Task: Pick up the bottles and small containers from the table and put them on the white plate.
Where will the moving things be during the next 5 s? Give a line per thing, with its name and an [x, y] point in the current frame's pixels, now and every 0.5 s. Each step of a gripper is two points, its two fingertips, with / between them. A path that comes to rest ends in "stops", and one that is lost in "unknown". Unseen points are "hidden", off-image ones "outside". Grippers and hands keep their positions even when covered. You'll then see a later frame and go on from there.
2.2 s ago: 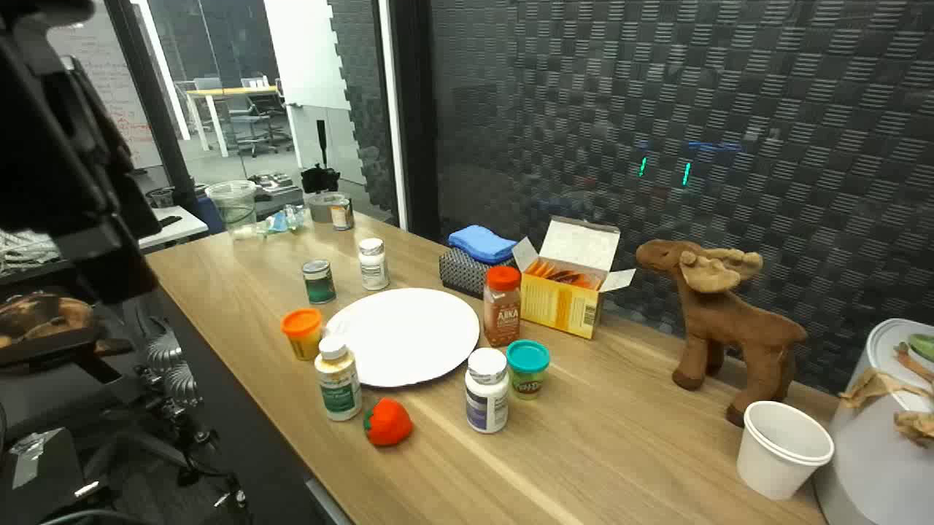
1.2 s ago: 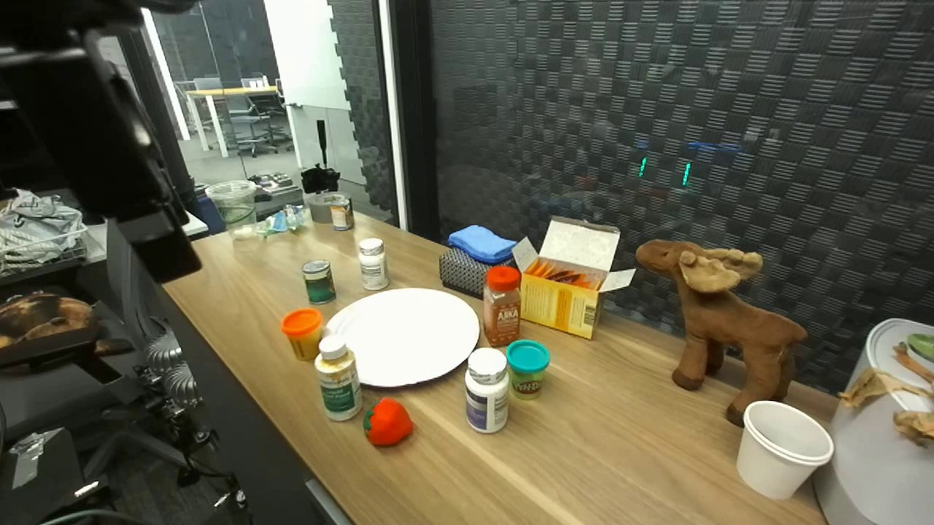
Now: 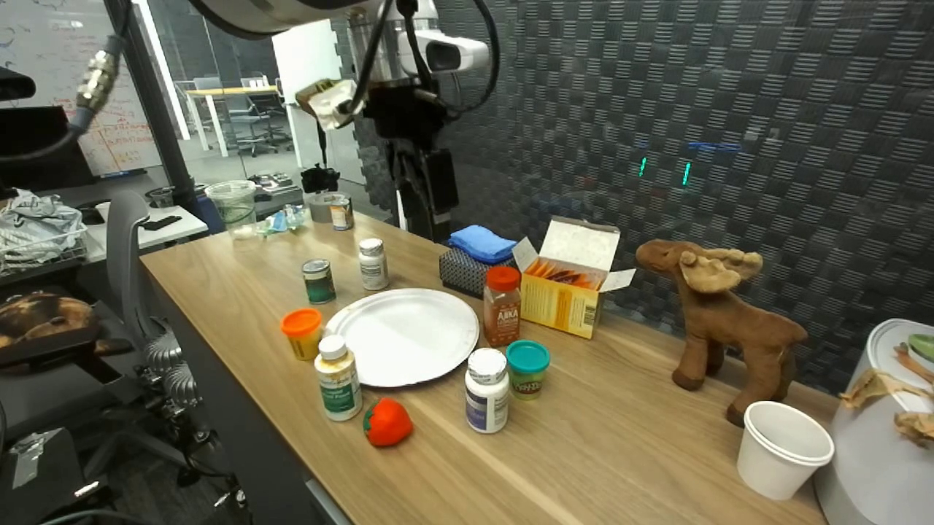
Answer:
spice jar with red lid: [502, 306] [502, 306] [502, 306] [502, 306] [503, 306] [506, 305] [516, 290] [476, 249] [434, 259] [421, 274] [413, 285]
gripper: [442, 240]/[414, 219] [477, 256]/[450, 236] [502, 274]/[474, 252] [508, 288]/[483, 264] [515, 290]/[493, 268] [515, 293]/[502, 279] [529, 275]/[515, 261] [493, 221]/[475, 212] [441, 225]/[424, 221] [432, 251]/[415, 245] [422, 264]/[408, 255]

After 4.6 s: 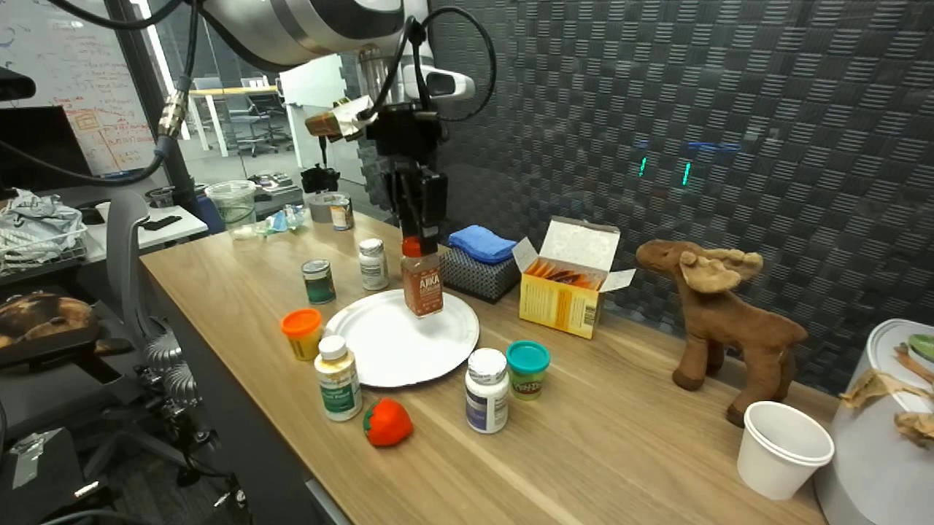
gripper: [431, 253]/[415, 247] [421, 266]/[407, 257] [422, 272]/[408, 262] [447, 242]/[418, 225] [507, 269]/[459, 254] [544, 313]/[485, 297] [546, 340]/[483, 321] [546, 365]/[484, 344] [566, 367]/[502, 345] [571, 389]/[507, 367] [561, 394]/[525, 381]

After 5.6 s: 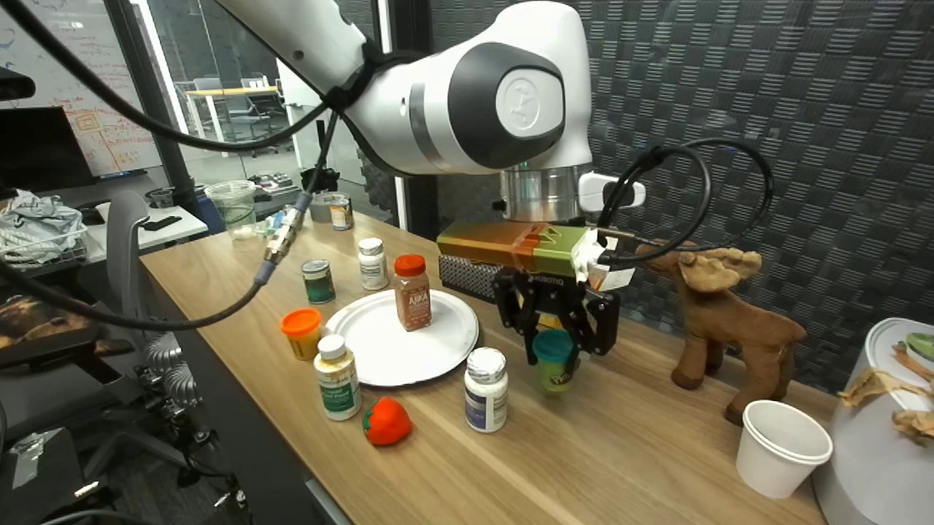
green Play-Doh tub with teal lid: [555, 360] [537, 300] [454, 277] [442, 290] [430, 303] [419, 315] [422, 318] stops
gripper: [574, 377]/[538, 366] [559, 311]/[522, 304] [473, 287]/[440, 285] [439, 301]/[406, 302] [439, 303]/[407, 306] [437, 320]/[405, 324] [457, 322]/[409, 331] [484, 297]/[417, 309] [469, 287]/[394, 277] [462, 327]/[407, 300] [487, 356]/[445, 319]

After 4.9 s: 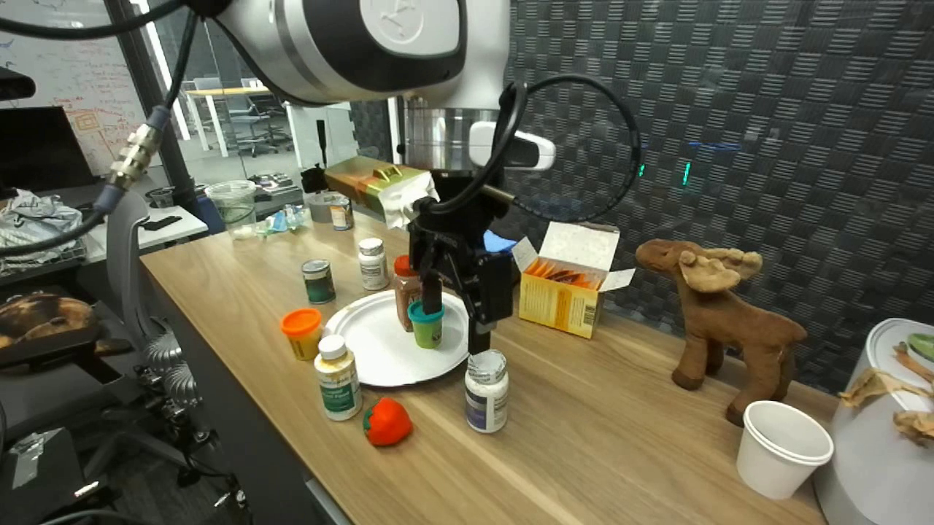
white bottle with purple label: [486, 391] [486, 391] [486, 391] [485, 387] [489, 377] [479, 333] [441, 290] [422, 292] [425, 299] [421, 308] [413, 318]
gripper: [478, 351]/[434, 316] [500, 371]/[462, 328] [489, 388]/[458, 340] [490, 398]/[465, 353] [490, 390]/[474, 363] [494, 337]/[474, 316] [446, 283]/[421, 273] [429, 294]/[402, 286] [434, 296]/[405, 290] [432, 307]/[402, 302] [421, 319]/[389, 313]

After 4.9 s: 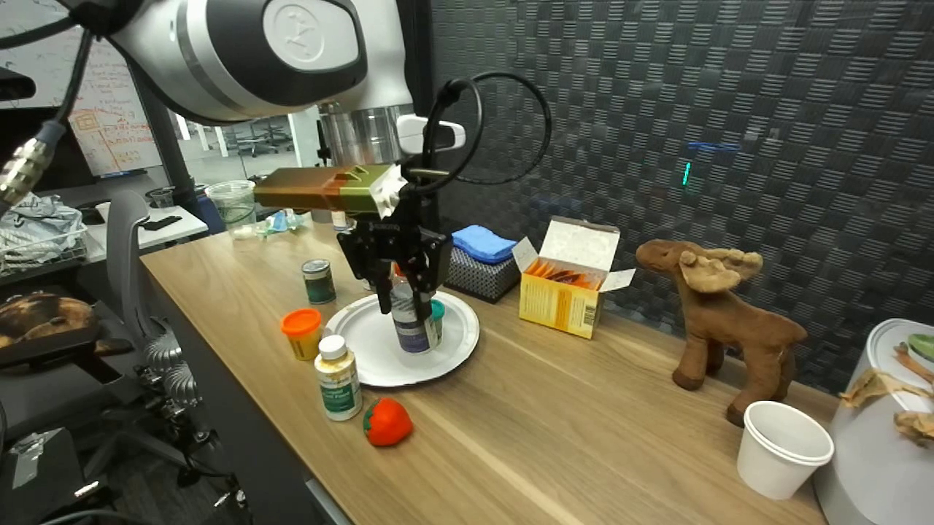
white bottle with purple label: [413, 315] [413, 326] [422, 328] stops
white bottle with green label: [337, 379] [337, 379] [337, 379] [337, 379] [337, 379] [337, 379] [337, 379] [337, 379] [337, 379] [338, 366] [340, 339]
gripper: [424, 317]/[392, 312] [424, 326]/[392, 320] [440, 332]/[409, 326] [459, 328]/[405, 316] [424, 335]/[367, 310] [358, 349]/[314, 312] [351, 349]/[311, 315] [350, 352]/[311, 318] [342, 368]/[310, 337] [335, 363]/[323, 351] [341, 347]/[327, 337]

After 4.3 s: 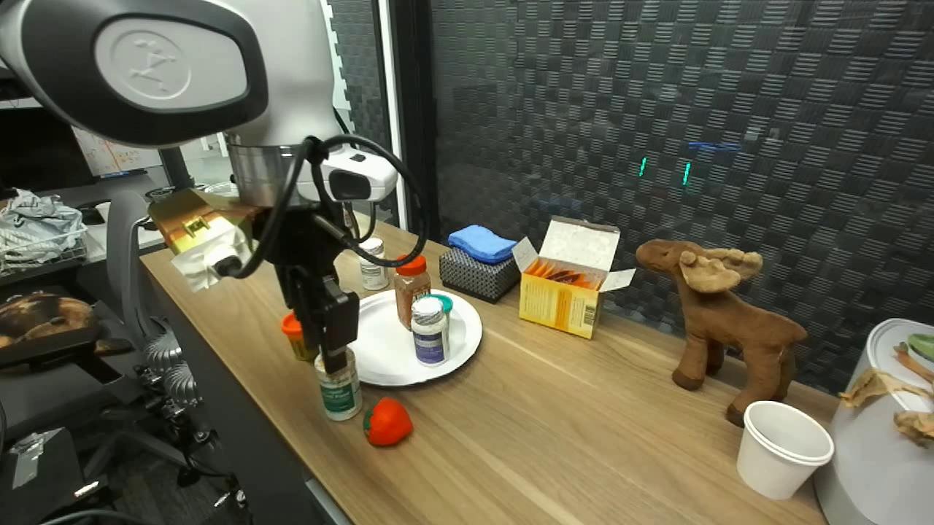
white bottle with green label: [337, 379] [339, 352] [341, 324] [344, 298] [355, 291] [365, 284] [371, 286] [373, 289] [375, 291] [381, 292] [384, 293]
gripper: [337, 368]/[316, 347] [337, 359]/[325, 348] [337, 318]/[323, 311] [341, 278]/[327, 272] [353, 262]/[339, 256] [366, 270]/[353, 264] [374, 268]/[362, 262] [371, 274]/[360, 268] [378, 274]/[365, 269] [385, 277]/[373, 272] [395, 271]/[367, 262]

